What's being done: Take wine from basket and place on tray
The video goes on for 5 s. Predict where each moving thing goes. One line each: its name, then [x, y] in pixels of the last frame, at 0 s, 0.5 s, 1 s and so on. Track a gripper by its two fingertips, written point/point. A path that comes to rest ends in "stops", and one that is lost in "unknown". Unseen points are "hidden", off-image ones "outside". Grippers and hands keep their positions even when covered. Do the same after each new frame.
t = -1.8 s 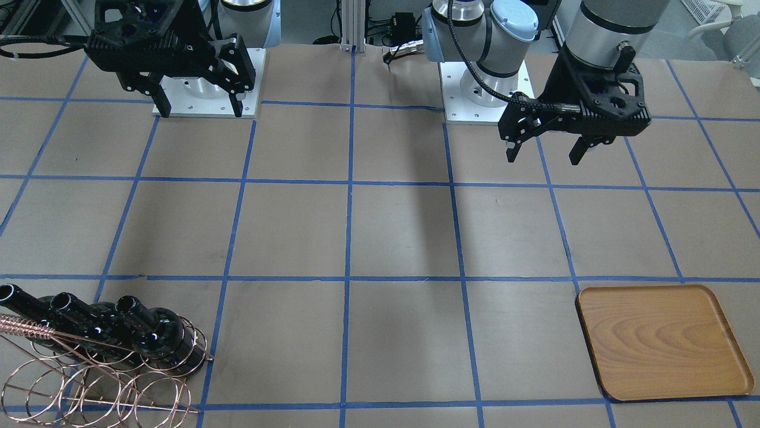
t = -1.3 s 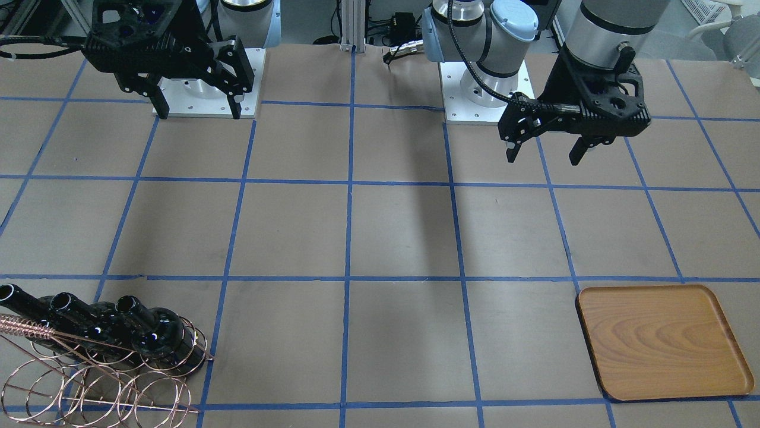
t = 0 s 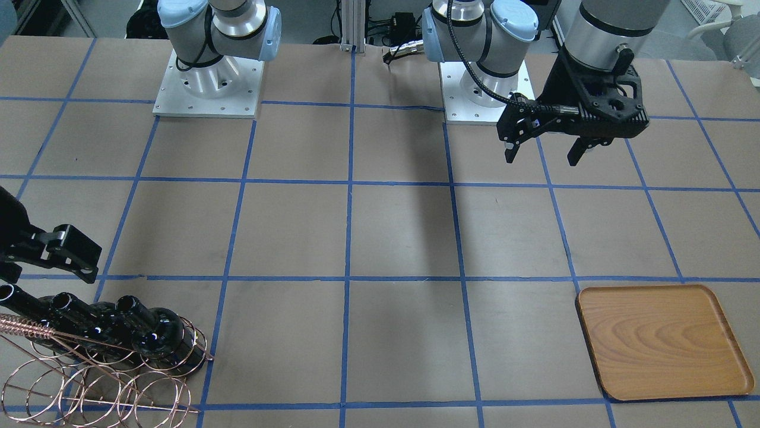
dark wine bottle: [104, 325] [104, 325] [104, 325] [101, 321] [88, 297] [142, 223] [208, 179] [294, 183] [350, 185] [367, 185] [383, 185]
robot's left gripper: [567, 163]/[510, 160] [567, 163]/[510, 160] [567, 163]/[509, 160] [567, 163]/[509, 161] [569, 163]/[511, 161] [571, 163]/[513, 161] [572, 165]/[515, 163] [575, 166]/[517, 165] [584, 167]/[527, 166] stops
robot's right gripper: [85, 271]/[13, 269] [102, 294]/[42, 295] [98, 302]/[53, 302] [78, 311]/[55, 311] [48, 255]/[21, 254] [80, 143]/[54, 142] [208, 130]/[187, 128] [313, 138]/[295, 134] [362, 153]/[346, 149] [387, 149]/[371, 145] [401, 146]/[385, 142]

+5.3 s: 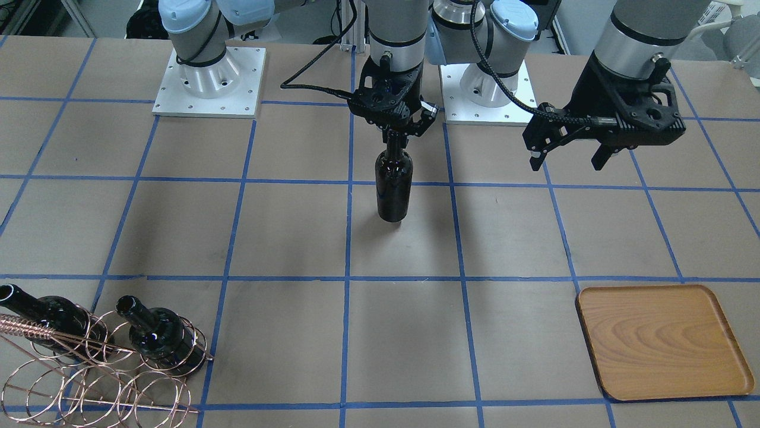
dark wine bottle: [394, 184] [395, 189] [395, 189] [395, 189] [395, 189] [395, 189] [395, 189] [395, 189] [395, 189] [412, 202] [431, 216]
robot's left gripper: [593, 167]/[536, 168] [603, 165]/[547, 167] [598, 169]/[542, 170] [586, 165]/[530, 165] [518, 150]/[462, 145] [450, 141]/[397, 134] [431, 152]/[384, 144] [425, 157]/[383, 150] [416, 161]/[389, 156] [411, 161]/[395, 159] [444, 176]/[425, 173]
robot's right gripper: [402, 146]/[386, 141] [413, 144]/[379, 135] [415, 132]/[366, 123] [338, 125]/[283, 118] [257, 124]/[196, 117] [242, 115]/[177, 110] [218, 107]/[151, 102] [211, 102]/[144, 96] stops

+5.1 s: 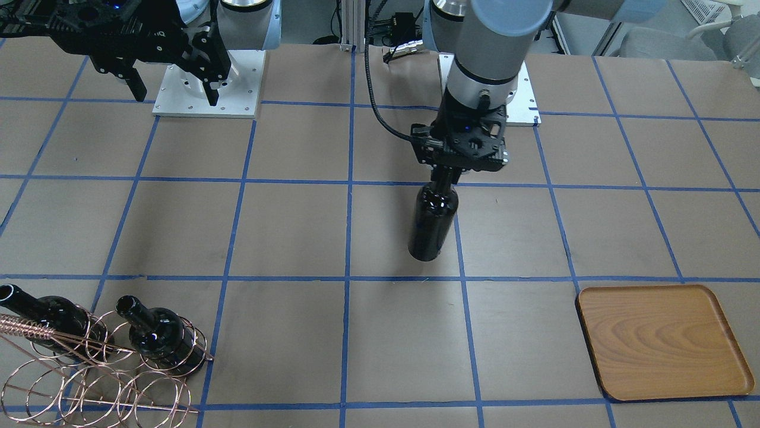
dark wine bottle: [433, 218] [515, 251] [596, 285] [677, 318] [687, 324] stops
robot's left gripper: [453, 180]/[435, 177] [572, 221]/[551, 217] [688, 269]/[667, 266] [739, 295]/[717, 292] [740, 301]/[721, 298] [738, 304]/[718, 302] outside/[707, 284] [710, 249]/[647, 247] [599, 201]/[534, 198] [550, 153]/[488, 144] [551, 134]/[491, 127]

